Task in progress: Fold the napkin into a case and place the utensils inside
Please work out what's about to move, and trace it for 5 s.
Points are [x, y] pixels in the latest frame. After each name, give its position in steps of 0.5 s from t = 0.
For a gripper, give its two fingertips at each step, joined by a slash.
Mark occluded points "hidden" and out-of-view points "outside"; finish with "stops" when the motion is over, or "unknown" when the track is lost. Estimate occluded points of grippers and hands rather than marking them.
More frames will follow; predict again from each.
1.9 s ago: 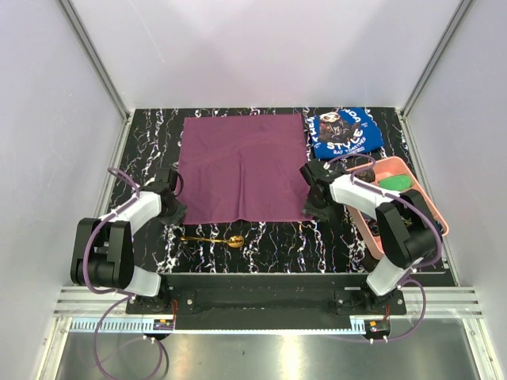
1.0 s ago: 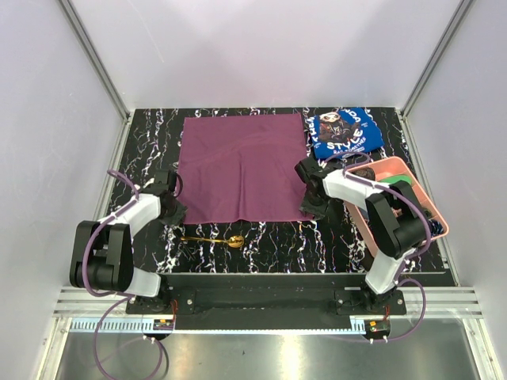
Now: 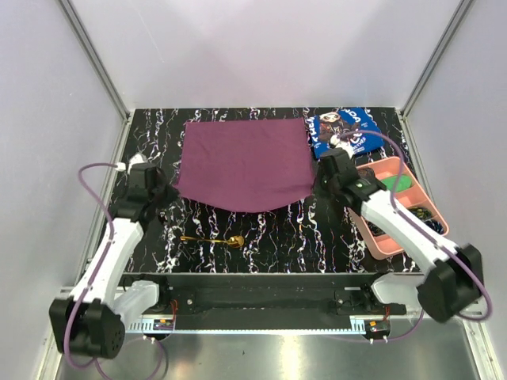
purple napkin: [246, 164] [235, 160] [236, 169] [244, 161] [242, 130] [242, 134] [242, 135] [242, 135] [243, 142] [243, 155] [244, 161]
robot's left gripper: [177, 191]/[177, 191] [129, 122]/[129, 122] [150, 95]/[150, 95] [175, 101]/[175, 101] [175, 102]/[175, 102] [183, 128]/[183, 128] [186, 147]/[186, 147] [185, 156]/[185, 156] [185, 167]/[185, 167] [181, 185]/[181, 185] [170, 118]/[170, 118]
robot's right gripper: [314, 188]/[314, 188] [336, 135]/[336, 135] [325, 100]/[325, 100] [313, 97]/[313, 97] [304, 105]/[304, 105] [300, 136]/[300, 136] [300, 138]/[300, 138] [301, 146]/[301, 146] [299, 161]/[299, 161] [306, 181]/[306, 181] [304, 112]/[304, 112]

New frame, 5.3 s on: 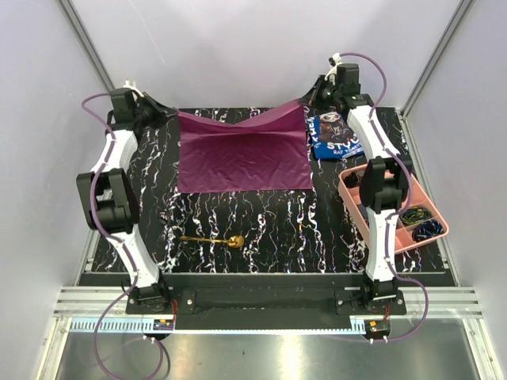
purple napkin: [244, 154] [244, 156] [243, 163] [242, 166] [242, 167] [242, 168] [242, 170] [241, 172] stops
robot's left gripper: [176, 111]/[176, 111] [180, 115]/[180, 115] [185, 173]/[185, 173] [181, 179]/[181, 179] [180, 186]/[180, 186] [181, 191]/[181, 191] [181, 190]/[181, 190] [182, 196]/[182, 196] [183, 203]/[183, 203] [183, 206]/[183, 206] [183, 208]/[183, 208]
robot's right gripper: [300, 102]/[300, 102] [300, 111]/[300, 111] [301, 159]/[301, 159] [303, 170]/[303, 170] [303, 176]/[303, 176] [306, 179]/[306, 179] [307, 184]/[307, 184] [307, 181]/[307, 181] [308, 185]/[308, 185] stops

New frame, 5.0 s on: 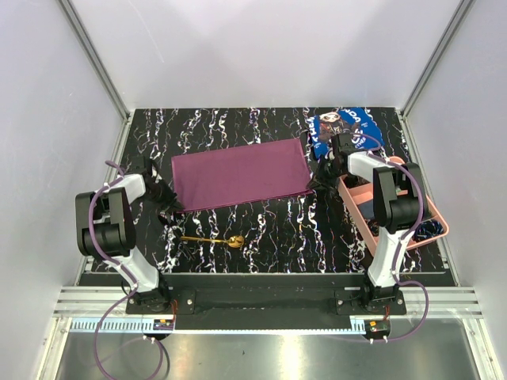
purple napkin: [241, 176] [241, 176] [241, 176] [242, 177] [247, 178] [247, 179] [246, 179] [251, 178] [268, 180] [264, 183] [257, 186]
robot's left gripper: [183, 208]/[183, 208] [171, 196]/[179, 189] [187, 193]/[189, 189] [187, 196]/[190, 193] [220, 170]/[225, 168] [235, 173]/[239, 171] [229, 176]/[233, 174] [220, 180]/[224, 177] [243, 191]/[246, 189] [226, 186]/[229, 184] [218, 197]/[221, 195]
robot's right gripper: [308, 188]/[308, 188] [300, 181]/[312, 185] [299, 176]/[307, 178] [302, 189]/[306, 190] [301, 173]/[315, 175] [303, 174]/[316, 175] [304, 177]/[308, 177] [310, 178]/[310, 178] [319, 161]/[319, 161] [301, 163]/[301, 163] [258, 166]/[258, 166]

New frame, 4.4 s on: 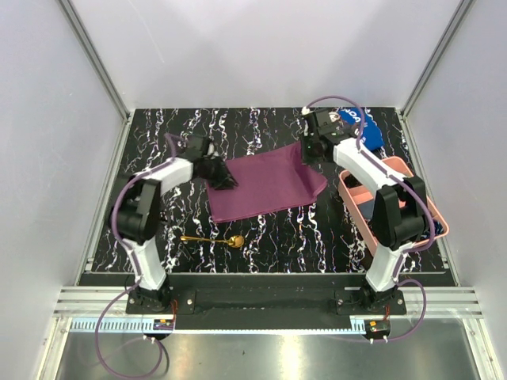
purple napkin: [265, 183] [257, 186] [250, 189] [246, 190] [246, 189] [246, 189] [243, 190] [241, 191] [240, 189] stops
robot's left gripper: [234, 186]/[236, 184] [218, 197]/[221, 195] [218, 197]/[221, 195] [219, 196]/[221, 195] [219, 196]/[222, 195] [219, 196]/[221, 195] [215, 198]/[218, 196] [200, 190]/[206, 186] [200, 186]/[210, 180] [221, 171]/[234, 171] [225, 167]/[239, 168]
robot's right gripper: [304, 163]/[304, 163] [265, 163]/[265, 163] [239, 180]/[239, 180] [232, 182]/[232, 182] [228, 183]/[228, 183] [227, 188]/[227, 188] [223, 187]/[223, 187] [211, 181]/[218, 183] [216, 183]/[230, 186] [258, 180]/[264, 182] [262, 192]/[265, 193]

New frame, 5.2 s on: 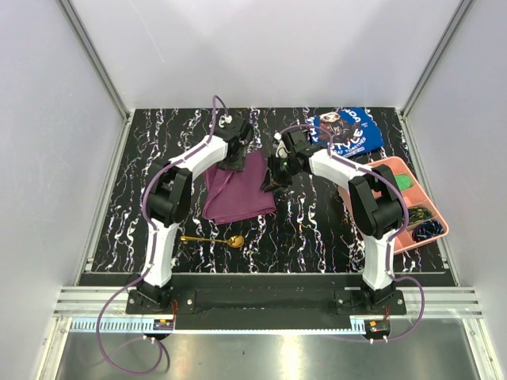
purple napkin: [238, 188] [236, 188] [235, 188] [244, 183] [256, 177] [260, 175] [260, 175] [260, 176] [259, 177] [260, 176] [263, 169]
robot's left gripper: [225, 169]/[235, 170] [204, 165]/[213, 165] [186, 170]/[199, 164] [193, 162]/[205, 155] [200, 160]/[212, 151] [218, 184]/[229, 176] [220, 187]/[227, 182] [223, 187]/[223, 187] [222, 193]/[222, 193] [222, 196]/[222, 196] [231, 153]/[231, 153]
robot's right gripper: [261, 190]/[264, 191] [261, 193]/[263, 194] [259, 194]/[261, 195] [269, 200]/[269, 201] [284, 153]/[297, 154] [281, 192]/[294, 199] [275, 201]/[284, 209] [275, 205]/[282, 211] [278, 208]/[281, 213] [281, 211]/[281, 211] [297, 151]/[297, 151]

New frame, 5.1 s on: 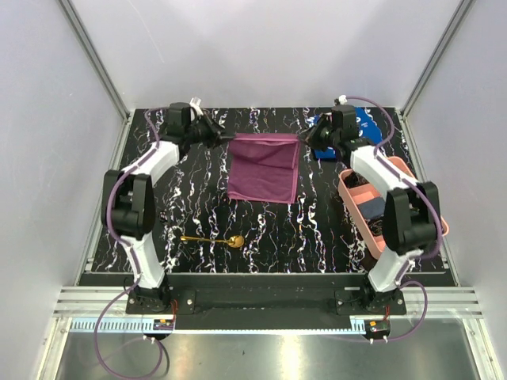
purple napkin: [264, 168] [266, 159] [264, 152] [264, 160] [263, 169] [262, 173] [261, 176] [260, 181] [262, 187] stops
robot's left gripper: [235, 136]/[235, 136] [243, 119]/[243, 119] [242, 99]/[242, 99] [241, 121]/[241, 121] [237, 162]/[237, 162] [233, 185]/[233, 185] [233, 190]/[233, 190] [236, 197]/[236, 197] [241, 199]/[241, 199] [244, 179]/[244, 179] [242, 183]/[242, 183]
robot's right gripper: [300, 138]/[300, 138] [295, 113]/[295, 113] [293, 106]/[293, 106] [292, 128]/[292, 128] [293, 169]/[293, 169] [290, 182]/[290, 182] [292, 187]/[292, 187] [294, 188]/[294, 188] [297, 192]/[297, 192] [295, 197]/[295, 197] [295, 172]/[295, 172]

